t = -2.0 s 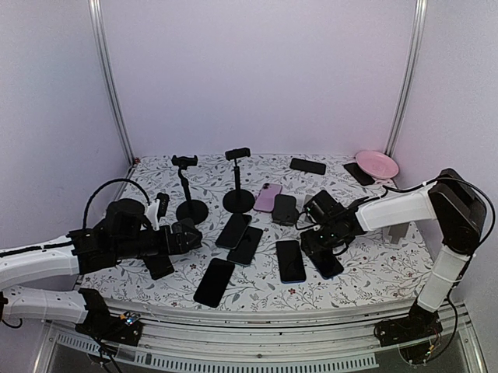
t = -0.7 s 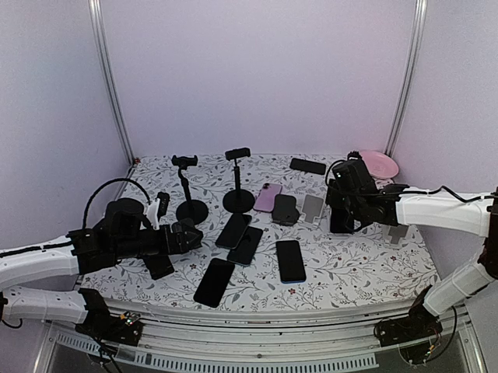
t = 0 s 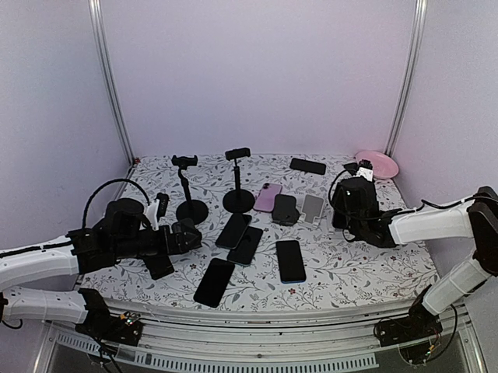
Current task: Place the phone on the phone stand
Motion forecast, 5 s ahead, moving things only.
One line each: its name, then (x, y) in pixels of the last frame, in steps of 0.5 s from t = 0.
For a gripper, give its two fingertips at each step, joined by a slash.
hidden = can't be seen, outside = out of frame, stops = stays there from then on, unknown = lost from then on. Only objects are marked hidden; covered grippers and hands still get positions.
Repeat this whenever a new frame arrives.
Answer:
robot's right gripper: (341, 184)/(362, 190) (345, 184)/(365, 190) (342, 188)/(362, 191) (338, 200)/(360, 201) (339, 188)/(361, 192) (340, 189)/(360, 195) (338, 195)/(358, 200) (336, 195)/(357, 200) (337, 188)/(362, 195) (333, 170)/(363, 180) (336, 199)/(365, 209)

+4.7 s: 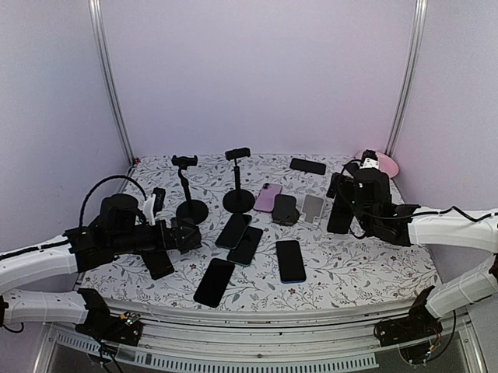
robot's right gripper: (334, 176)/(363, 185) (338, 196)/(366, 206) (336, 185)/(365, 192) (334, 193)/(362, 197) (335, 195)/(358, 197) (334, 196)/(356, 196) (334, 196)/(357, 196) (334, 196)/(357, 196) (334, 197)/(357, 196) (332, 196)/(355, 197) (329, 200)/(359, 201)

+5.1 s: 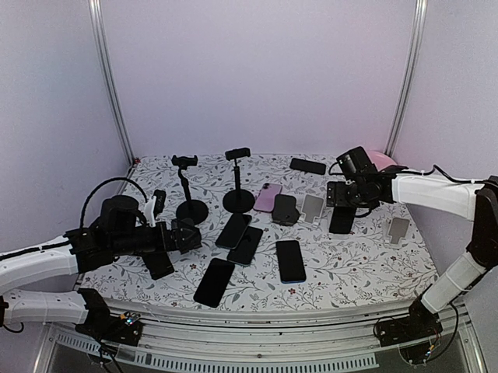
black phone with blue edge: (290, 261) (290, 261) (290, 261) (290, 261) (290, 261) (285, 264) (275, 271) (269, 274) (268, 269) (267, 260) (271, 263)
robot's left gripper: (179, 236)/(199, 232) (180, 239)/(199, 234) (183, 243)/(201, 237) (190, 249)/(208, 243) (201, 252)/(219, 246) (217, 258)/(234, 249) (233, 264)/(248, 253) (253, 269)/(262, 262) (268, 262)/(268, 262) (265, 252)/(265, 252) (271, 260)/(272, 260)
robot's right gripper: (330, 196)/(360, 198) (334, 190)/(365, 193) (295, 241)/(328, 238) (282, 272)/(315, 267) (277, 274)/(307, 270) (276, 276)/(300, 272) (266, 282)/(289, 279) (263, 285)/(285, 282) (263, 285)/(285, 282) (264, 267)/(290, 265) (269, 241)/(295, 242)

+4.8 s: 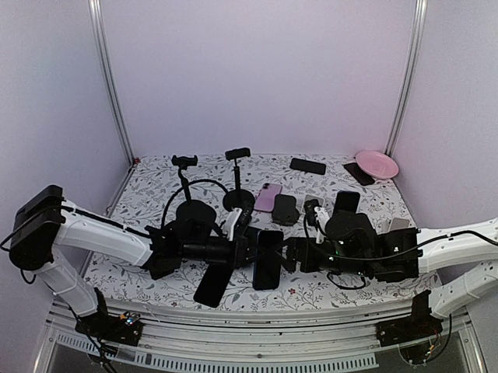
black phone with blue edge: (268, 260) (276, 271) (276, 270) (283, 268) (298, 260) (340, 227) (373, 207) (388, 211) (397, 215) stops
robot's left gripper: (267, 252)/(267, 252) (276, 265)/(276, 265) (277, 263)/(277, 263) (278, 263)/(279, 263) (270, 247)/(284, 258) (259, 236)/(274, 246) (240, 233)/(255, 243) (225, 229)/(240, 237) (222, 230)/(236, 238) stops
robot's right gripper: (271, 250)/(297, 250) (265, 240)/(291, 241) (262, 248)/(291, 249) (267, 247)/(290, 250) (282, 238)/(305, 240) (334, 194)/(355, 200) (373, 179)/(394, 184) (392, 184)/(412, 187) (388, 196)/(407, 197) (389, 199)/(408, 201) (391, 198)/(411, 200)

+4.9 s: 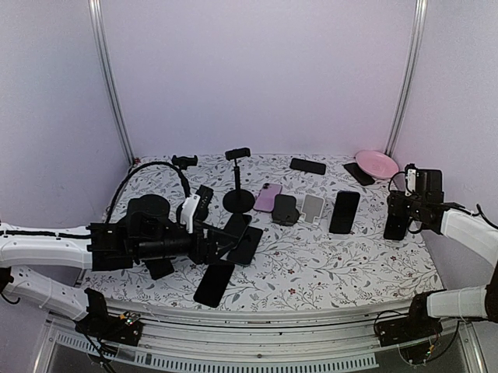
black phone with blue edge: (398, 218) (401, 216) (403, 216) (404, 219) (402, 221) (402, 221) (401, 220) (402, 218) (404, 216) (400, 219) (369, 215)
robot's left gripper: (223, 233)/(237, 240) (226, 231)/(240, 238) (229, 231)/(243, 239) (232, 225)/(246, 233) (233, 222)/(245, 227) (236, 222)/(246, 227) (234, 221)/(245, 226) (234, 219)/(245, 224) (233, 219)/(244, 223) (233, 220)/(243, 224) (228, 222)/(239, 225)
robot's right gripper: (390, 198)/(410, 200) (394, 196)/(414, 199) (396, 197)/(416, 199) (396, 198)/(416, 199) (395, 203)/(414, 204) (395, 201)/(414, 204) (394, 200)/(412, 204) (401, 177)/(420, 183) (402, 182)/(421, 187) (396, 200)/(415, 204) (369, 193)/(388, 200)

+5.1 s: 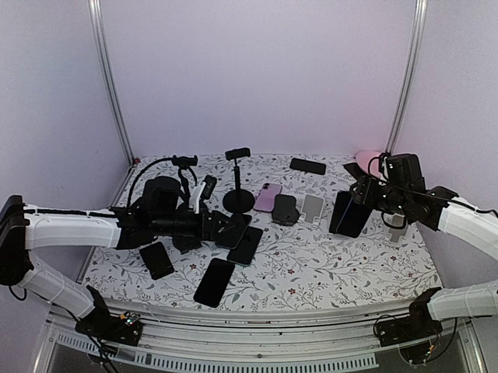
black phone with blue edge: (357, 212) (355, 209) (356, 206) (356, 205) (356, 207) (356, 209) (354, 210) (347, 212) (339, 219) (331, 228) (323, 235)
dark grey phone stand: (286, 210) (286, 210) (286, 210) (286, 211) (286, 213) (284, 217) (286, 231) (297, 247) (298, 255) stops
robot's left gripper: (226, 223)/(238, 225) (261, 200)/(274, 201) (268, 204)/(281, 209) (272, 203)/(281, 208) (279, 207)/(281, 209) (280, 212)/(280, 212) (279, 227)/(279, 227) (292, 244)/(292, 244) (295, 253)/(298, 258) (281, 242)/(290, 253) (246, 235)/(258, 245)
robot's right gripper: (353, 188)/(372, 196) (348, 185)/(369, 192) (350, 180)/(370, 187) (351, 180)/(371, 187) (350, 182)/(370, 188) (349, 184)/(369, 191) (347, 185)/(367, 191) (339, 187)/(360, 191) (326, 198)/(347, 199) (319, 207)/(341, 207) (310, 213)/(333, 214)

